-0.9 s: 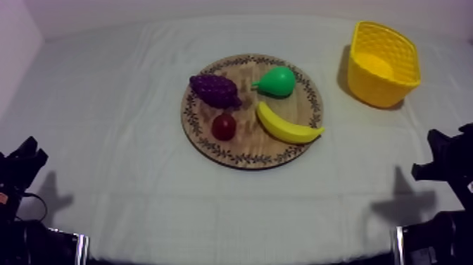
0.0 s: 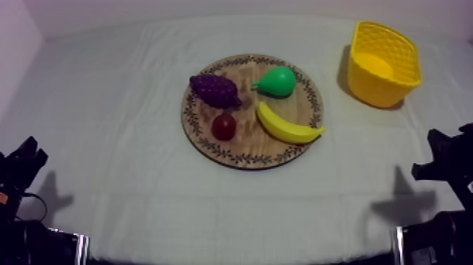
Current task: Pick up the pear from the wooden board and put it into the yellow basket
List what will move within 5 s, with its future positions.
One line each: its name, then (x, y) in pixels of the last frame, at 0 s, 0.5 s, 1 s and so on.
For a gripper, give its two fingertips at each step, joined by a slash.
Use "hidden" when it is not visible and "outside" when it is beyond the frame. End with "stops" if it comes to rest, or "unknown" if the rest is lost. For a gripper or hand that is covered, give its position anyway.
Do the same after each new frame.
robot's right gripper: (433, 135)/(433, 135) (432, 136)/(432, 136) (440, 70)/(440, 70) outside (326, 6)/(327, 5) (306, 38)/(307, 34) (302, 51)/(317, 12) (285, 72)/(298, 35) (275, 98)/(287, 64) (271, 102)/(283, 72) (272, 100)/(281, 77)

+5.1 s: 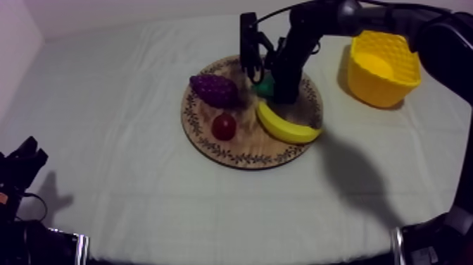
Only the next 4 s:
green pear: (275, 85) (321, 70) (367, 54) (399, 44) (381, 69) hidden (384, 71) stops
robot's right gripper: (272, 102)/(281, 78) (297, 82)/(308, 58) (377, 37)/(393, 19) (386, 60)/(404, 46) (363, 67)/(385, 51) (398, 50)/(400, 50) (427, 73)/(429, 72) (421, 139)/(421, 139) (425, 137)/(426, 137)

